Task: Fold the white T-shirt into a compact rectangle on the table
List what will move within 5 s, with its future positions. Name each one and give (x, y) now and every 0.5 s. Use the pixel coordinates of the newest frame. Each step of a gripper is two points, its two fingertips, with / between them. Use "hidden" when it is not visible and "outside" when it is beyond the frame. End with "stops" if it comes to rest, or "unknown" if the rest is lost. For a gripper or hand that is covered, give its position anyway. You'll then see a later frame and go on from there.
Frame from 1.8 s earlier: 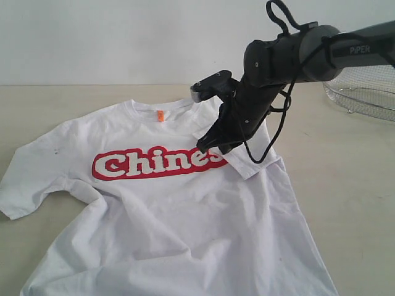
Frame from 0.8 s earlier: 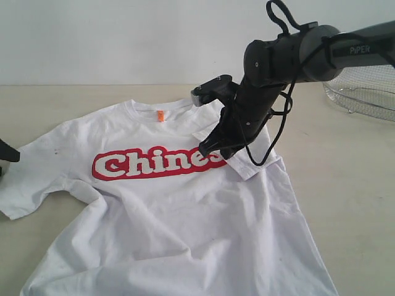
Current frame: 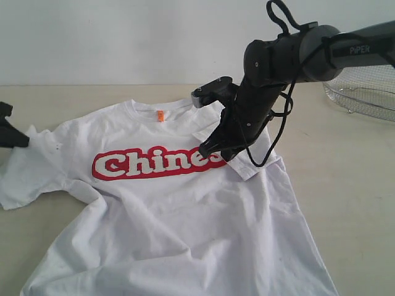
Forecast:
white T-shirt: (173, 208) (177, 210) (181, 212) (181, 212) (182, 212) (182, 212) (182, 212) (180, 209) (176, 206) (170, 203) (170, 203)
robot's left gripper: (25, 148)/(27, 147) (116, 120)/(118, 119) (121, 156)/(123, 156) (154, 138)/(175, 130) (116, 129)/(117, 129) (105, 143)/(107, 143) (104, 144)/(106, 144) (84, 143)/(86, 143) (89, 140)/(91, 140) (106, 97)/(108, 97) (41, 65)/(42, 65)
robot's right gripper: (225, 157)/(225, 157) (225, 157)/(225, 157) (226, 159)/(226, 159) (219, 163)/(233, 155) (165, 153)/(165, 153) (112, 156)/(112, 156) (135, 164)/(135, 164) (203, 118)/(203, 118) (246, 113)/(247, 113) (260, 108)/(260, 108) (356, 137)/(356, 137)

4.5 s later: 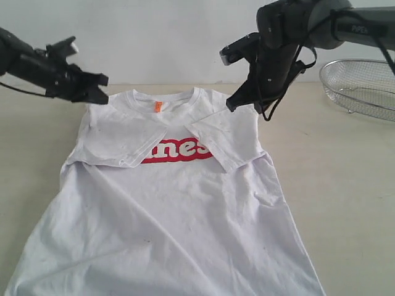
white T-shirt: (170, 203) (170, 203) (170, 203) (169, 203) (169, 203) (169, 203) (169, 203) (169, 203) (169, 203) (164, 200) (154, 192)
robot's left gripper: (106, 97)/(108, 97) (41, 65)/(42, 65) (41, 214)/(43, 213) (42, 259)/(44, 258) (42, 259)/(44, 258) (42, 259)/(44, 258) (44, 257)/(46, 256) (47, 254)/(49, 252) (48, 253)/(50, 252) (48, 254)/(50, 252) (51, 230)/(53, 229)
robot's right gripper: (260, 108)/(260, 108) (356, 137)/(356, 137) (350, 271)/(357, 271) outside outside outside (291, 227)/(291, 227) (322, 281)/(363, 282) outside outside (248, 201)/(248, 201)

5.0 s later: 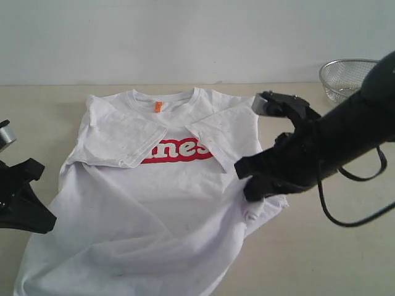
white T-shirt: (154, 192) (151, 180) (162, 171) (168, 164) (173, 158) (178, 153) (178, 153) (178, 153) (178, 153) (178, 151) (179, 149)
robot's left gripper: (51, 230)/(53, 229) (51, 233)/(53, 232) (50, 234)/(52, 233) (50, 234)/(52, 233) (50, 234)/(52, 233) (50, 234)/(52, 233) (72, 236)/(74, 236) (145, 215)/(147, 214) (117, 252)/(122, 250) (133, 242)/(157, 227) (172, 230)/(194, 217)
robot's right gripper: (248, 201)/(248, 201) (222, 131)/(222, 131) (230, 94)/(231, 94) (241, 99)/(242, 99) (248, 88)/(248, 88) (235, 82)/(263, 85) (266, 106)/(266, 106) (269, 134)/(269, 134) (266, 127)/(266, 127) stops

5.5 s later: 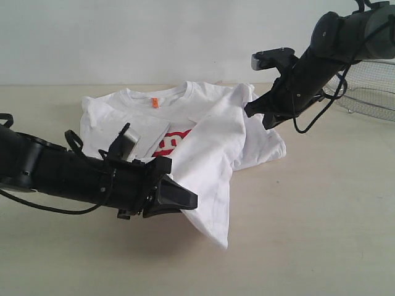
white T-shirt: (180, 146) (178, 140) (176, 134) (174, 132) stops
robot's left gripper: (198, 207)/(200, 206) (174, 176)/(176, 175) (137, 124)/(138, 122) (108, 108)/(110, 107) (110, 107)/(112, 106) (110, 117)/(112, 117) (92, 118)/(116, 107) (82, 92)/(84, 92) (78, 112)/(98, 106) (64, 74)/(71, 71) (120, 149)/(122, 148)
robot's right gripper: (265, 125)/(265, 125) (265, 125)/(265, 125) (265, 125)/(265, 125) (265, 126)/(265, 126) (266, 131)/(266, 131) (270, 151)/(270, 151) stops

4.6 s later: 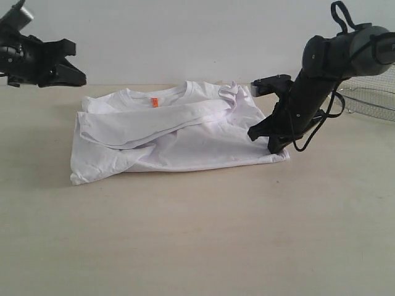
white T-shirt: (173, 131) (173, 131) (173, 132) (173, 134) (172, 135) (172, 136) (178, 151) (186, 169) (193, 188) stops
robot's left gripper: (81, 80)/(83, 78) (121, 155)/(122, 155) (93, 179)/(95, 178) (77, 176)/(78, 176) (83, 181)/(85, 181) (90, 169)/(92, 169) (92, 199)/(94, 198) (77, 253)/(79, 252) (92, 209)/(94, 208) (89, 227)/(91, 226) (84, 212)/(86, 211)
robot's right gripper: (273, 151)/(273, 151) (273, 151)/(273, 151) (274, 152)/(274, 152) (277, 156)/(277, 156) (258, 143)/(258, 143) (246, 145)/(246, 145) (259, 168)/(259, 168) (284, 210)/(284, 210) (250, 171)/(250, 171) (156, 201)/(156, 201) (173, 203)/(173, 203)

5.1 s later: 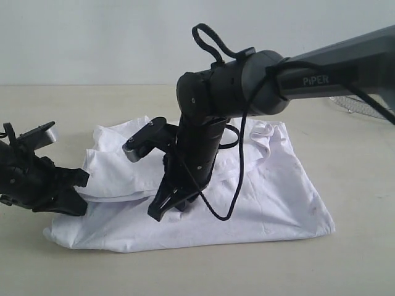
white T-shirt: (193, 188) (193, 188) (194, 187) (195, 187) (196, 187) (198, 184) (200, 181) (199, 185) (198, 187) (194, 194) (193, 194)
robot's left gripper: (84, 212)/(86, 211) (83, 215)/(85, 215) (97, 181)/(99, 180) (107, 189)/(108, 189) (124, 172)/(126, 171) (121, 120)/(123, 119) (135, 136)/(136, 136) (143, 210)/(145, 210) (142, 224)/(144, 223) (140, 229)/(142, 228) (111, 189)/(113, 189)
robot's right gripper: (177, 205)/(177, 205) (177, 205)/(178, 205) (181, 213)/(181, 213) (181, 214)/(181, 214) (181, 214)/(181, 214) (181, 215)/(181, 215) (225, 187)/(225, 187) (225, 167)/(225, 167) (206, 133)/(206, 132) (224, 102)/(224, 102) (256, 144)/(256, 144)

